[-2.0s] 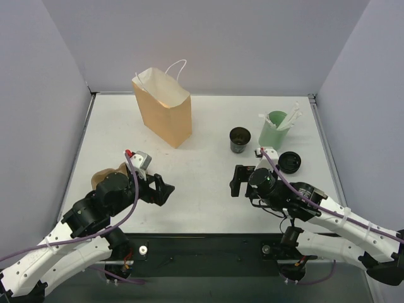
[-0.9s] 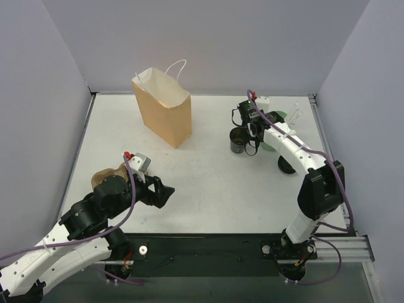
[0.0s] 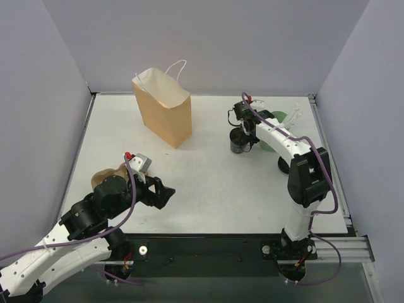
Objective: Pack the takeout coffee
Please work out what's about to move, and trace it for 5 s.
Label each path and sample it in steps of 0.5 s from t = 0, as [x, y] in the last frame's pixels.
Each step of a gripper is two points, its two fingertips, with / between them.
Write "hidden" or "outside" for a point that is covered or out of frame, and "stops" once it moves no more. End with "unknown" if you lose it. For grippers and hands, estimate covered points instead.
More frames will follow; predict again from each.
dark translucent cup: [239, 140] [237, 140] [236, 139] [235, 138] [233, 139] [230, 142] [234, 140] [242, 138] [245, 134] [243, 132] [214, 154]
dark translucent cup: [239, 141] [237, 141] [237, 140] [236, 139] [234, 141] [232, 145] [239, 145] [246, 146] [250, 147] stops
robot's right gripper: [247, 139]/[250, 140] [248, 139]/[249, 139] [249, 139]/[249, 139] [246, 135]/[246, 135] [241, 138]/[241, 138] [242, 136]/[242, 136] [241, 133]/[241, 133] [249, 133]/[249, 133] [253, 129]/[253, 129] [254, 127]/[254, 127] [223, 149]/[223, 149]

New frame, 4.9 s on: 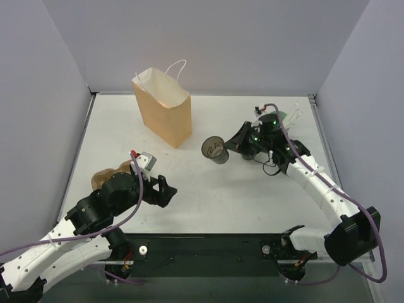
dark translucent cup: [215, 150] [202, 190] [207, 191] [210, 194] [212, 192] stops
black cup lid: hidden [289, 162] [289, 162] hidden [289, 162] [289, 162] [289, 162] [288, 161] [288, 159] [280, 152] [243, 163]
robot's right gripper: [225, 145]/[225, 145] [209, 184]/[209, 184] [216, 186]/[219, 188] [257, 162]/[264, 165] [299, 155]/[306, 161] [295, 160]/[301, 166] [294, 162]/[299, 167] [296, 164]/[298, 167] [296, 165]/[297, 166] [295, 159]/[296, 160] [245, 164]/[246, 164]

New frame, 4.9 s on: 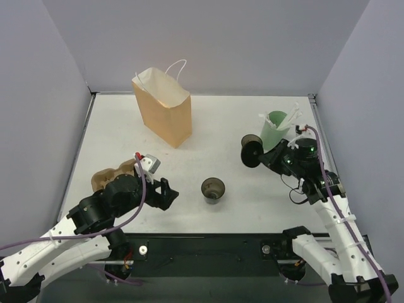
black cup lid: [252, 154] [213, 190] [194, 195] [193, 190] [194, 184] [198, 182] [208, 183] [211, 187] [212, 188] stops
robot's left gripper: [162, 183]/[179, 193] [180, 180]/[193, 191] [179, 175]/[188, 189] [183, 176]/[189, 185] [186, 180]/[186, 180] [187, 177]/[187, 177] [199, 178]/[199, 178] [202, 184]/[202, 184] [202, 184]/[204, 185] [204, 184]/[208, 185] [205, 184]/[209, 185]
robot's right gripper: [260, 158]/[261, 158] [208, 192]/[208, 192] [193, 192]/[193, 192] [188, 190]/[188, 190] [196, 191]/[198, 191] [232, 190]/[247, 191] [240, 190]/[256, 191] [243, 193]/[259, 194] stops

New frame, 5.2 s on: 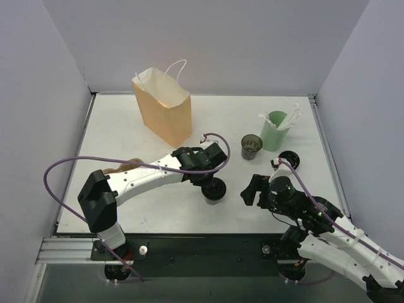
dark translucent cup: [213, 191] [213, 191] [213, 191] [213, 191] [210, 191] [201, 191] [198, 191] stops
black cup lid: [214, 189] [213, 188] [213, 188] [213, 188] [210, 188] [201, 188] [198, 188] stops
robot's left gripper: [204, 184]/[208, 184] [197, 184]/[208, 186] [193, 185]/[206, 186] [190, 183]/[205, 184] [185, 188]/[200, 189] [184, 184]/[197, 184] [182, 184]/[195, 183] [187, 183]/[197, 183] [189, 181]/[196, 181] [186, 184]/[195, 184] [183, 187]/[195, 187]
robot's right gripper: [242, 194]/[258, 195] [236, 191]/[252, 192] [224, 183]/[239, 182] [216, 187]/[231, 185] [213, 183]/[222, 182] [203, 185]/[209, 184] [200, 185]/[206, 185] [200, 185]/[206, 185] [200, 184]/[208, 184] stops

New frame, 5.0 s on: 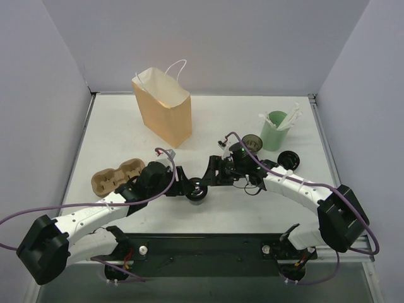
dark translucent cup: [196, 192] [199, 191] [201, 189] [201, 189] [203, 188] [203, 188] [205, 187] [209, 187] [213, 187] stops
black cup lid: [196, 189] [199, 188] [201, 186] [201, 186] [203, 184] [203, 184] [205, 184] [209, 183] [213, 183] stops
robot's left gripper: [183, 187]/[195, 187] [188, 185]/[196, 185] [190, 184]/[197, 184] [191, 184]/[198, 183] [193, 182]/[199, 182] [193, 181]/[199, 181] [196, 180]/[202, 181] [201, 178]/[206, 180] [205, 177]/[210, 179] stops
robot's right gripper: [201, 184]/[209, 184] [204, 182]/[211, 182] [210, 180]/[213, 180] [211, 181]/[214, 182] [213, 183]/[214, 183] [217, 185]/[219, 186] [219, 174]/[221, 174] [221, 172]/[223, 173] [220, 174]/[222, 175] [221, 178]/[222, 178] [224, 177]/[225, 177]

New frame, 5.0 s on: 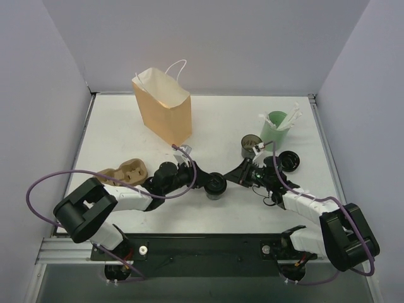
robot's right gripper: [224, 177]/[225, 177] [232, 168]/[235, 169] [230, 182]/[233, 184] [227, 184]/[229, 185] [227, 184]/[227, 184] [224, 177]/[224, 177] [223, 176]/[223, 177] [226, 180]/[229, 185] [226, 178]/[235, 184] [219, 180]/[227, 183] [217, 180]/[221, 182]

